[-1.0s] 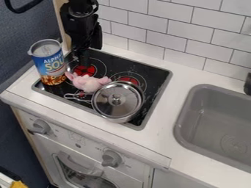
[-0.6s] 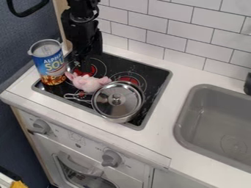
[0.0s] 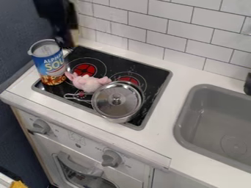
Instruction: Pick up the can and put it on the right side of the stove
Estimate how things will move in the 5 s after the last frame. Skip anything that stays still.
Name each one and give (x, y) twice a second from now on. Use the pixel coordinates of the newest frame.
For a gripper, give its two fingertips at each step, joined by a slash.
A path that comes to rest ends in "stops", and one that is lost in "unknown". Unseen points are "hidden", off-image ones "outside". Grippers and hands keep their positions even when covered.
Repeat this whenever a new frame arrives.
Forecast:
alphabet soup can: (49, 62) (49, 62) (49, 62) (49, 62) (49, 62) (52, 60) (63, 57) (79, 56) (103, 60) (121, 63) (140, 68)
black robot gripper: (64, 48)/(68, 46) (33, 31)/(36, 29) (11, 44)/(13, 41) (11, 61)/(14, 58) (23, 75)/(26, 71) (37, 73)/(39, 70) (47, 68)/(49, 65) (62, 66)/(64, 64) (85, 70)/(86, 67) (102, 73)/(104, 70) (122, 78)/(123, 75)

